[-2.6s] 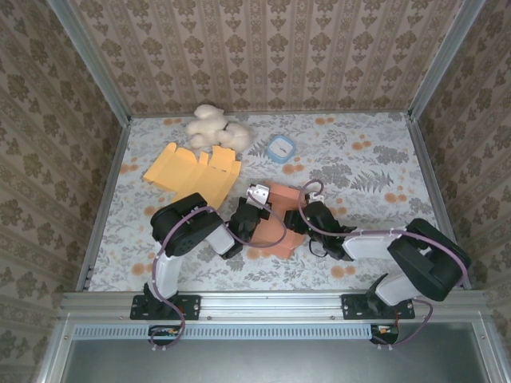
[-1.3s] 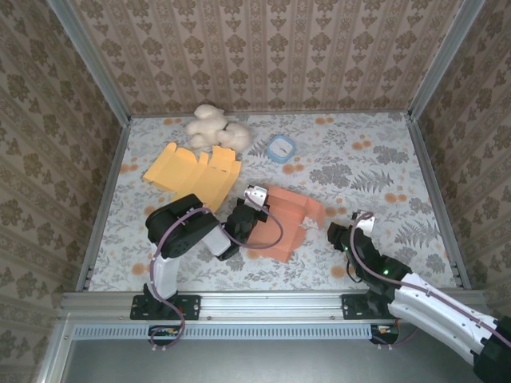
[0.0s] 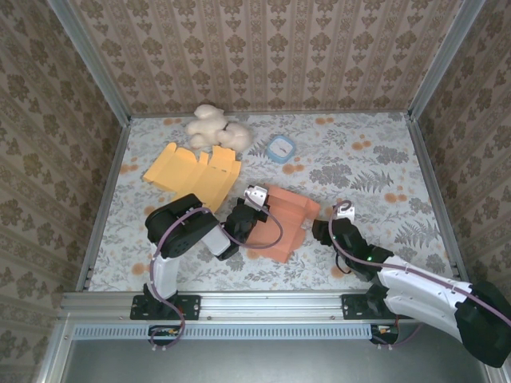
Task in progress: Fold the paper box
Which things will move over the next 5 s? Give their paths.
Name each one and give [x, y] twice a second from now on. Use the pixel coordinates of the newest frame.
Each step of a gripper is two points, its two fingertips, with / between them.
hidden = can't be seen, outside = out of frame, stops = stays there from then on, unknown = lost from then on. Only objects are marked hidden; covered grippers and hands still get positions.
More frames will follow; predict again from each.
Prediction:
robot's left gripper: [263, 190]/[264, 191] [266, 191]/[267, 192] [267, 192]/[268, 193] [268, 195]/[269, 195] [264, 197]/[266, 197] [262, 198]/[263, 199] [259, 199]/[260, 199] [260, 201]/[261, 201] [261, 201]/[263, 202] [262, 200]/[264, 201] [255, 198]/[257, 199]
robot's right gripper: [318, 221]/[333, 221] [312, 219]/[327, 219] [308, 218]/[319, 217] [304, 216]/[313, 215] [303, 211]/[312, 210] [302, 204]/[311, 204] [301, 199]/[308, 198] [301, 196]/[310, 196] [294, 214]/[308, 210] [295, 219]/[310, 214] [307, 216]/[323, 212]

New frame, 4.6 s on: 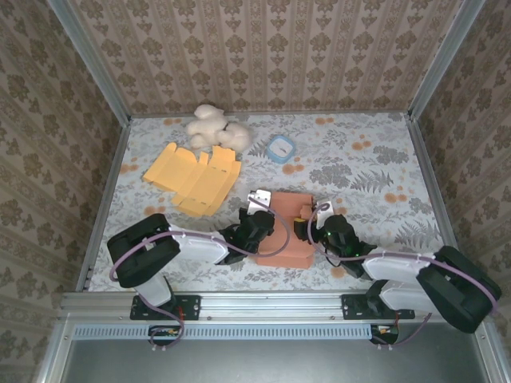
salmon pink paper box: [284, 228] [280, 227] [279, 227] [278, 228] [278, 228] [281, 228] [283, 226] [281, 224] [276, 223] stops
robot's left gripper: [262, 200]/[263, 200] [254, 198]/[256, 198] [254, 199]/[255, 199] [255, 199]/[257, 199] [256, 199]/[257, 200] [257, 200]/[258, 200] [254, 199]/[255, 199] [253, 198]/[255, 198] [246, 197]/[247, 197] stops
robot's right gripper: [296, 220]/[311, 214] [311, 217]/[327, 214] [315, 221]/[328, 220] [301, 222]/[308, 218] [299, 214]/[307, 211] [299, 210]/[307, 208] [304, 203]/[313, 203] [302, 205]/[314, 204] [284, 213]/[301, 209] [293, 208]/[312, 205] [298, 212]/[317, 208]

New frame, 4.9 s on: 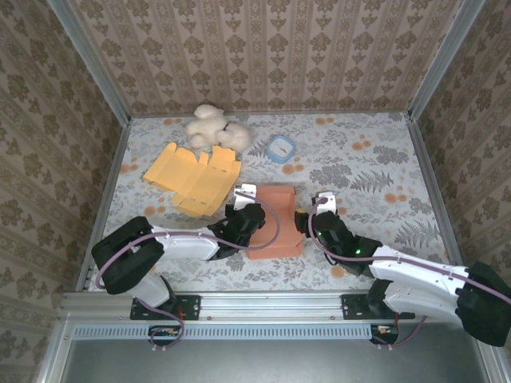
salmon pink paper box: [273, 223] [273, 223] [272, 224] [271, 223] [271, 222] [271, 221] [270, 217] [261, 221] [250, 226] [256, 223] [265, 219]
robot's left gripper: [245, 195]/[246, 196] [246, 196]/[247, 196] [247, 198]/[248, 198] [245, 197]/[246, 197] [246, 198]/[247, 198] [244, 197]/[245, 198] [247, 189]/[249, 190] [260, 184]/[261, 185] [275, 200]/[275, 201] [285, 214]/[284, 215] [290, 212]/[285, 219]
robot's right gripper: [300, 210]/[319, 207] [284, 203]/[301, 199] [295, 197]/[302, 196] [284, 208]/[299, 205] [294, 207]/[303, 206] [282, 208]/[298, 205] [314, 199]/[334, 195] [330, 205]/[353, 200] [338, 205]/[361, 202] [343, 204]/[367, 203] [344, 204]/[368, 203]

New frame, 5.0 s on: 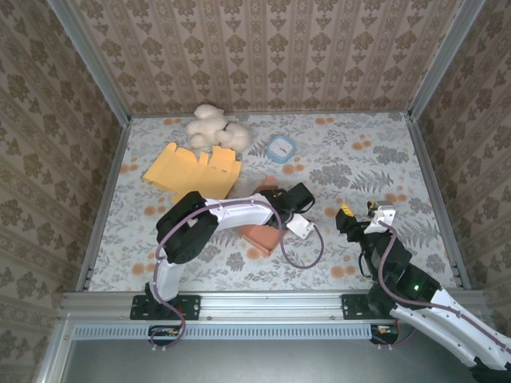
salmon pink paper box: [265, 219] [266, 219] [267, 218] [267, 217] [267, 217] [266, 216] [263, 212] [259, 205] stops
robot's left gripper: [290, 211]/[285, 219] [295, 202]/[289, 213] [274, 172]/[282, 185] [231, 211]/[251, 219] [233, 223]/[252, 229] [234, 221]/[242, 223] [234, 213]/[234, 213] [231, 208]/[231, 208] [227, 210]/[227, 210] [228, 212]/[229, 212] [231, 211]/[231, 211]
robot's right gripper: [344, 204]/[368, 203] [344, 204]/[368, 203] [345, 204]/[368, 203] [339, 206]/[363, 204] [334, 207]/[358, 205] [315, 212]/[338, 205] [287, 204]/[300, 193] [279, 206]/[289, 198] [276, 200]/[283, 193] [277, 200]/[283, 194] [274, 201]/[278, 198]

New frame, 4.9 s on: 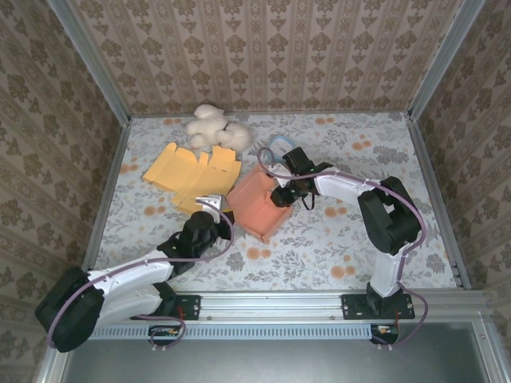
salmon pink paper box: [259, 204] [255, 205] [250, 207] [258, 210] [267, 214] [270, 220] [267, 226] [269, 228] [267, 225] stops
robot's left gripper: [231, 211]/[231, 211] [227, 209]/[227, 209] [222, 209]/[222, 209] [231, 215]/[231, 215] [238, 215]/[239, 215] [246, 216]/[246, 216] [244, 212]/[244, 212] [244, 211]/[244, 211] [238, 207]/[239, 207] stops
robot's right gripper: [274, 201]/[278, 198] [276, 204]/[278, 202] [270, 206]/[273, 204] [270, 213]/[277, 204] [274, 214]/[287, 204] [288, 215]/[299, 210] [298, 221]/[305, 220] [293, 230]/[300, 230] [293, 232]/[299, 232] [293, 237]/[297, 236] [289, 239]/[294, 239]

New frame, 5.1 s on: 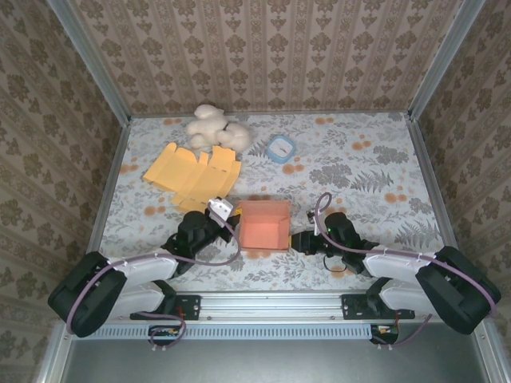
robot's left gripper: [239, 209]/[239, 210] [240, 210]/[240, 210] [240, 210]/[240, 210] [238, 206]/[238, 206] [241, 212]/[242, 212] [242, 217]/[242, 217] [245, 223]/[245, 223] [243, 222]/[243, 222] stops
robot's right gripper: [288, 239]/[293, 239] [288, 237]/[293, 236] [285, 240]/[289, 240] [279, 237]/[282, 236] [286, 235]/[291, 232] [298, 229]/[302, 227] [294, 227]/[301, 224] [299, 219]/[301, 218] [295, 215]/[299, 213] [287, 224]/[301, 217] [295, 220]/[312, 212]

